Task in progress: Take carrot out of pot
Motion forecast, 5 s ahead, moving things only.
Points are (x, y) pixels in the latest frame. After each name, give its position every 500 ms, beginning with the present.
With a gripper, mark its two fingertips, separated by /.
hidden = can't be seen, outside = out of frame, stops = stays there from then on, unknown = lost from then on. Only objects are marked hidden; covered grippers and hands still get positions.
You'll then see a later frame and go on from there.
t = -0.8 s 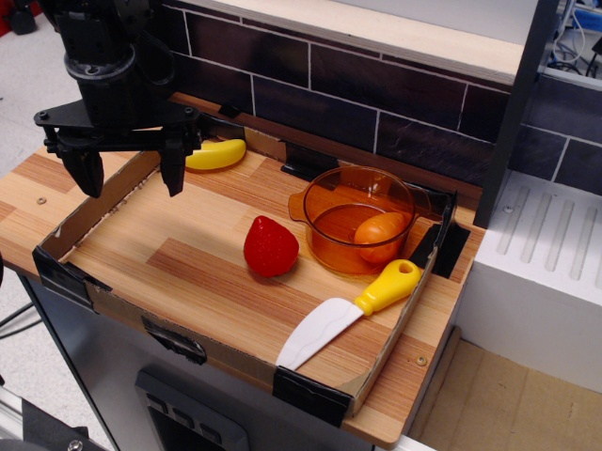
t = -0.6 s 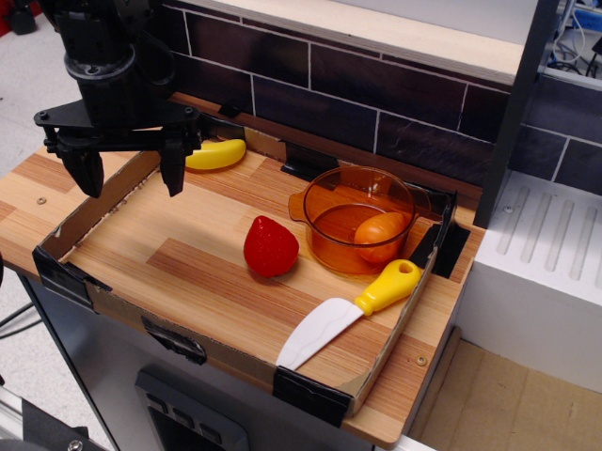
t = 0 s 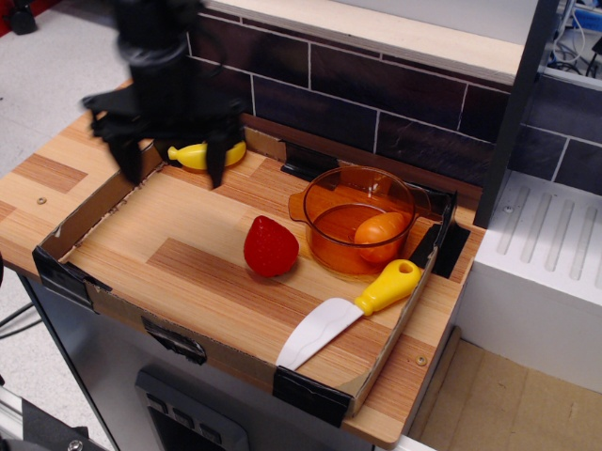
orange toy carrot: (381, 236) (381, 236) (381, 236) (381, 236) (370, 235) (360, 235) (354, 235) (341, 209) (281, 157) (197, 153) (188, 185)
black robot gripper: (134, 185)/(215, 188) (241, 157)/(319, 171) (292, 175)/(365, 196) (314, 202)/(387, 224) (319, 218)/(392, 238) (323, 228)/(388, 245) (329, 232)/(381, 246) (320, 210)/(368, 224) (262, 154)/(310, 167) (178, 149)/(231, 161) (157, 168)/(217, 181)

